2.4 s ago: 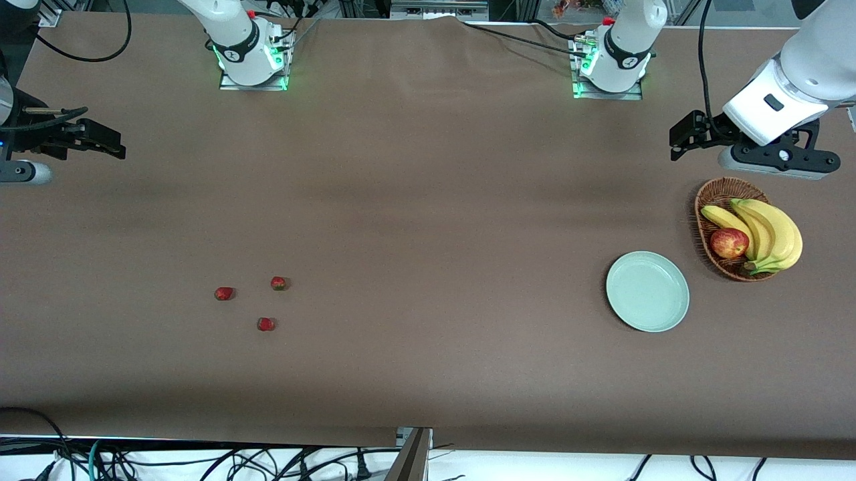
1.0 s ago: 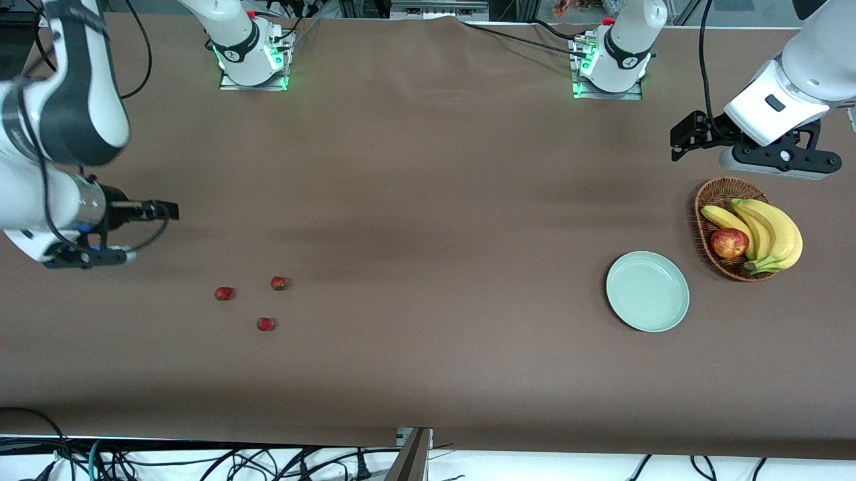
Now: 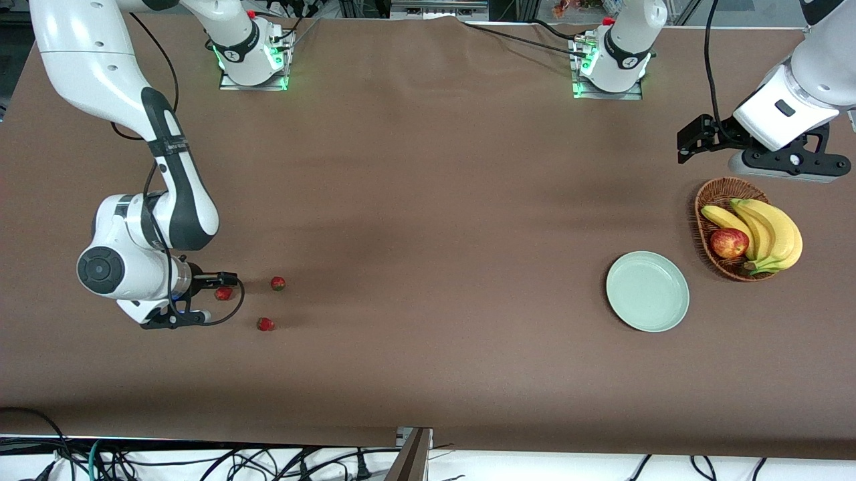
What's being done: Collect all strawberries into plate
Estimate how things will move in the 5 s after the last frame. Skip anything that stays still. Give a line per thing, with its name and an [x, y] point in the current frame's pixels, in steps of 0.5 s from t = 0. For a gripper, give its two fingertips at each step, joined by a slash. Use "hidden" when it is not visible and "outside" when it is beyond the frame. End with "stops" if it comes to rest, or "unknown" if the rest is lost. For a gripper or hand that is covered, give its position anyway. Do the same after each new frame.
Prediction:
robot's left gripper: [680, 159]/[734, 164] [685, 160]/[740, 165] [687, 161]/[742, 165] [687, 161]/[742, 165] [687, 161]/[742, 165] [687, 161]/[742, 165] [685, 161]/[740, 165] [685, 160]/[740, 165] [685, 160]/[740, 165] [685, 160]/[739, 165] [642, 157]/[692, 166]
robot's right gripper: [193, 286]/[230, 283] [198, 297]/[234, 294] [202, 297]/[237, 294] [216, 295]/[230, 294] [227, 296]/[241, 294] [310, 280]/[324, 280] [399, 257]/[412, 259] [441, 238]/[454, 240] [447, 237]/[463, 239] [414, 259]/[449, 262] [322, 285]/[359, 287]

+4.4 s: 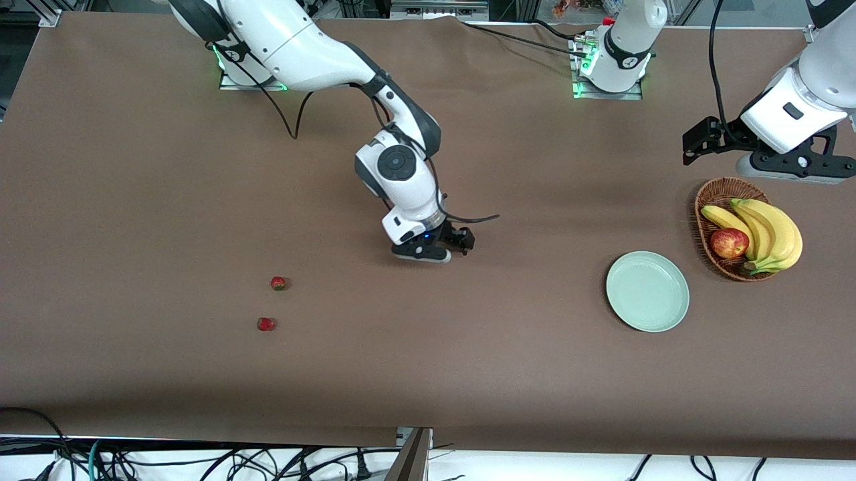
robot's left gripper: [685, 160]/[740, 165] [665, 152]/[717, 159] [592, 174]/[637, 186] [498, 209]/[539, 215] [455, 229]/[491, 230] [444, 243]/[479, 245] [450, 245]/[478, 247] [458, 247]/[471, 248] [489, 250]/[502, 251] [565, 263]/[580, 268] [628, 274]/[639, 283]
robot's right gripper: [431, 249]/[463, 253] [347, 281]/[384, 283] [270, 295]/[308, 292] [231, 292]/[267, 288] [249, 286]/[284, 281] [254, 283]/[288, 277] [257, 283]/[288, 278] [269, 281]/[284, 279] [271, 285]/[282, 283] [333, 272]/[344, 272] [422, 249]/[433, 251]

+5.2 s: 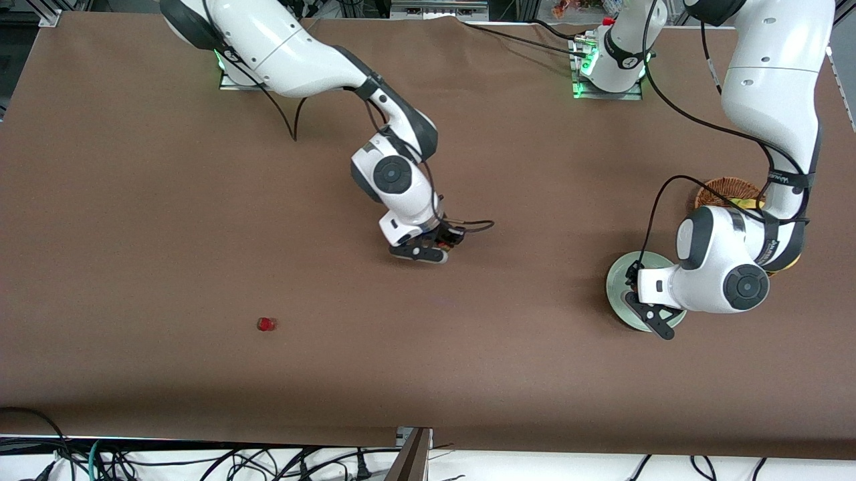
red strawberry: hidden [460, 259] [459, 274] [459, 282] hidden hidden hidden hidden hidden hidden hidden
robot's left gripper: [630, 278]/[640, 287] [611, 267]/[634, 293] [602, 260]/[629, 288] [537, 253]/[571, 272] [479, 268]/[511, 289] [455, 278]/[483, 301] [441, 264]/[467, 288] [447, 266]/[469, 288] [458, 274]/[467, 283] [523, 272]/[535, 280] [630, 277]/[640, 288]
robot's right gripper: [441, 242]/[452, 244] [444, 242]/[465, 245] [390, 273]/[426, 274] [313, 299]/[349, 295] [242, 309]/[278, 297] [240, 319]/[276, 306] [245, 325]/[281, 312] [256, 325]/[276, 318] [260, 324]/[272, 320] [279, 320]/[291, 315] [367, 281]/[379, 281]

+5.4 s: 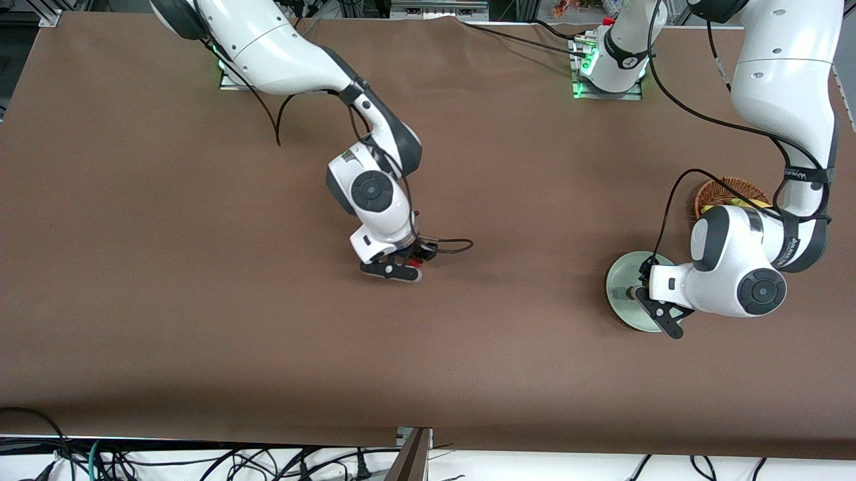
red strawberry: [413, 263] hidden [452, 247] [451, 246] hidden hidden hidden hidden hidden hidden hidden
robot's left gripper: [644, 273]/[653, 284] [630, 265]/[652, 294] [607, 263]/[632, 292] [540, 253]/[573, 273] [472, 248]/[509, 250] [427, 248]/[460, 237] [440, 251]/[467, 243] [447, 248]/[462, 243] [447, 246]/[457, 243] [502, 249]/[514, 247] [593, 262]/[605, 266]
robot's right gripper: [409, 258]/[421, 260] [443, 240]/[455, 242] [437, 240]/[464, 245] [379, 262]/[416, 261] [273, 269]/[313, 263] [166, 246]/[216, 241] [86, 190]/[143, 187] [61, 164]/[120, 163] [57, 154]/[113, 155] [62, 154]/[117, 154] [66, 156]/[121, 156]

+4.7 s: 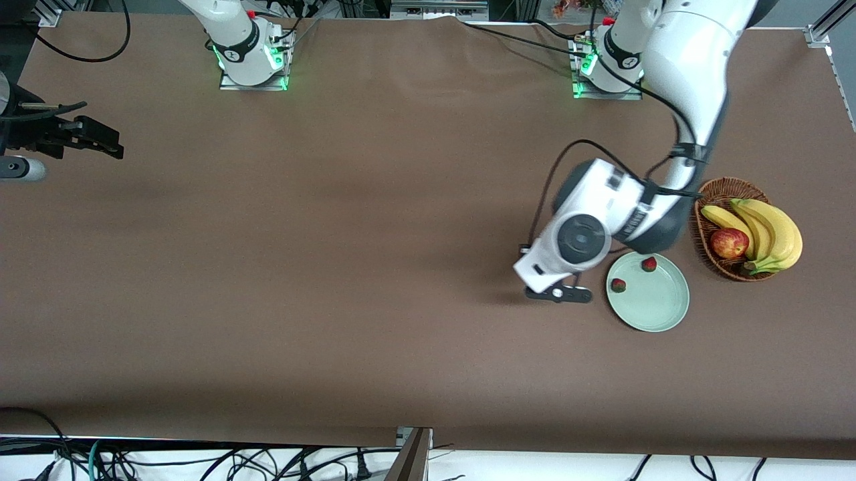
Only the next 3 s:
robot's left gripper: [543, 253]/[556, 254] [625, 270]/[636, 276] [619, 267]/[640, 281] [612, 250]/[649, 271] [619, 202]/[670, 212] [693, 195]/[749, 195] unknown

